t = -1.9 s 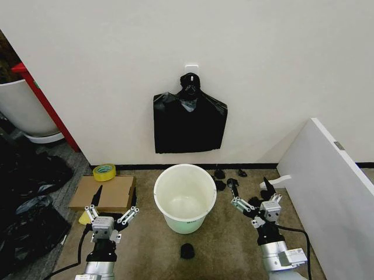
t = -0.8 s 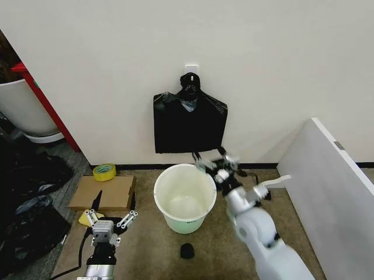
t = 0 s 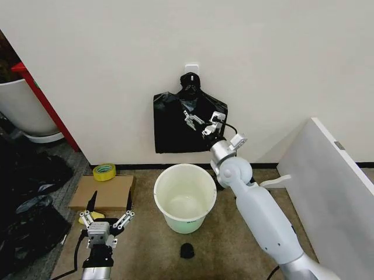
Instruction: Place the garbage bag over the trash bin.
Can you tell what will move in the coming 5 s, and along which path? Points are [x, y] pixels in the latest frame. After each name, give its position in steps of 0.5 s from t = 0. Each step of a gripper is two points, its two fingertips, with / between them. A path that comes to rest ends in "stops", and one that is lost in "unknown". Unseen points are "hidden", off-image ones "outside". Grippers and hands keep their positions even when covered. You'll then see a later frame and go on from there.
black garbage bag: [189, 120] [189, 120] [187, 119] [189, 119] [190, 121] [193, 137] [194, 146] [193, 147] [190, 144] [189, 141] [190, 140]
robot's left gripper: [98, 193]/[129, 193] [96, 193]/[128, 193] [96, 193]/[127, 193] [97, 192]/[128, 192] [100, 191]/[131, 192] [101, 190]/[131, 190] [102, 191]/[133, 192] [105, 187]/[136, 190] [135, 160]/[162, 173] [147, 136]/[169, 151] [167, 135]/[185, 149]
robot's right gripper: [200, 110]/[184, 106] [195, 104]/[183, 102] [191, 103]/[189, 102] [191, 109]/[191, 109] [186, 146]/[186, 146] [181, 180]/[181, 180] [179, 210]/[179, 210] [185, 200]/[185, 200] [180, 195]/[180, 195] [177, 196]/[177, 196] [182, 192]/[182, 192]

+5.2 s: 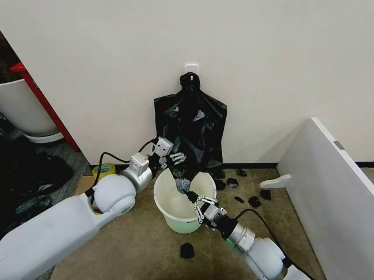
black garbage bag: [191, 139] [193, 138] [192, 138] [189, 134] [185, 133] [183, 134] [182, 135] [181, 141] [181, 155] [180, 168] [181, 175]
robot's left gripper: [174, 136]/[189, 147] [179, 138]/[183, 140] [178, 136]/[178, 136] [176, 128]/[176, 128] [171, 133]/[171, 133] [165, 135]/[165, 135] [165, 135]/[165, 135] [164, 135]/[164, 135] [178, 160]/[179, 160] [163, 147]/[163, 147] [150, 118]/[150, 118]
robot's right gripper: [184, 191]/[184, 191] [189, 187]/[189, 187] [191, 184]/[191, 185] [210, 176]/[198, 187] [216, 147]/[194, 162] [195, 140]/[183, 148] [191, 141]/[191, 142] [199, 139]/[199, 139] [198, 134]/[198, 134] [191, 140]/[191, 140] [187, 112]/[187, 112]

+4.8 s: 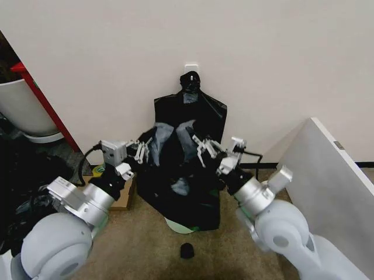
black garbage bag: [180, 177] [182, 173] [185, 169] [187, 165] [188, 174] [189, 184] [189, 192] [191, 197] [191, 199] [186, 213] [184, 208]
robot's left gripper: [153, 126]/[153, 126] [152, 122]/[152, 122] [153, 109]/[153, 109] [175, 130]/[175, 130] [167, 165]/[167, 165] [172, 180]/[172, 180] [163, 201]/[163, 201] [158, 216]/[158, 216] [145, 207]/[145, 207] [142, 224]/[142, 224] [140, 206]/[140, 206]
robot's right gripper: [189, 124]/[189, 124] [192, 112]/[192, 112] [199, 108]/[199, 108] [207, 123]/[207, 123] [206, 161]/[206, 161] [215, 174]/[215, 174] [220, 201]/[220, 201] [226, 206]/[225, 206] [230, 210]/[230, 210] [225, 225]/[225, 225] [223, 218]/[223, 218]

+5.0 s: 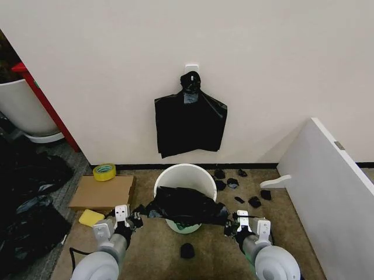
black garbage bag: [184, 208] [185, 210] [185, 211] [185, 211] [185, 211] [185, 211] [184, 210] [180, 209] [182, 209] [186, 209] [177, 207]
pale green trash bin: [185, 198] [185, 198] [185, 198] [185, 198] [185, 198] [185, 198] [184, 198] [182, 196] [188, 196] [197, 197] [193, 200]
robot's left gripper: [140, 206]/[140, 206] [136, 208]/[139, 207] [116, 204]/[134, 203] [93, 182]/[120, 179] [96, 184]/[127, 184] [93, 194]/[125, 194] [97, 206]/[129, 206] [97, 206]/[129, 206] [96, 205]/[128, 205] [96, 197]/[128, 197] [96, 195]/[127, 194]
robot's right gripper: [223, 218]/[223, 218] [225, 219]/[222, 219] [236, 225]/[219, 227] [247, 200]/[222, 207] [227, 177]/[212, 187] [200, 165]/[187, 177] [191, 163]/[182, 172] [191, 168]/[189, 170] [196, 171]/[196, 171] [220, 176]/[220, 176] [217, 187]/[217, 187]

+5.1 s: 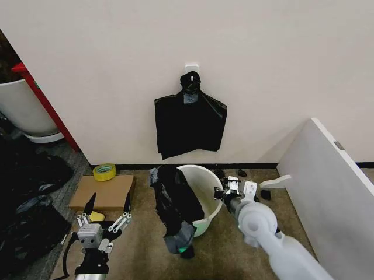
black garbage bag: [175, 207] [170, 210] [171, 209] [170, 209] [169, 209] [169, 209] [167, 210] [167, 209] stops
robot's left gripper: [96, 195]/[127, 194] [94, 198]/[128, 198] [93, 201]/[126, 200] [94, 203]/[126, 202] [93, 208]/[125, 206] [96, 206]/[126, 204] [105, 202]/[133, 202] [131, 203]/[155, 207] [140, 189]/[162, 192] [153, 197]/[173, 198] [156, 195]/[173, 194]
robot's right gripper: [216, 187]/[216, 187] [210, 191]/[210, 191] [215, 191]/[210, 190] [232, 169]/[212, 171] [182, 193]/[162, 202] [174, 197]/[165, 201] [173, 197]/[173, 197] [174, 193]/[174, 193] [170, 193]/[170, 193] [174, 191]/[174, 191] [175, 191]/[175, 191]

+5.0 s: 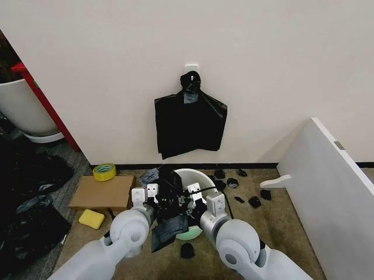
black garbage bag: [168, 206] [170, 206] [170, 195] [175, 188] [186, 187] [194, 187] [195, 191] [191, 191] [188, 186] [186, 186] [189, 188]
pale green trash bin: [188, 204] [191, 205] [183, 196] [181, 195] [189, 204] [192, 208] [188, 205] [185, 200] [181, 195] [179, 196] [180, 198]
robot's left gripper: [156, 195]/[173, 194] [165, 201]/[168, 201] [159, 197]/[159, 197] [152, 191]/[152, 191] [157, 198]/[157, 198] [163, 196]/[163, 196] [161, 191]/[161, 191] [159, 193]/[160, 192] [156, 193]/[156, 193] [153, 194]/[153, 194] [155, 197]/[155, 197]
robot's right gripper: [175, 191]/[175, 191] [175, 190]/[175, 190] [181, 186]/[181, 186] [206, 173]/[205, 173] [220, 169]/[220, 169] [235, 176]/[235, 176] [235, 201]/[235, 201] [232, 198]/[231, 198] [245, 191]/[233, 190] [234, 193]/[213, 211] [220, 197]/[204, 218]

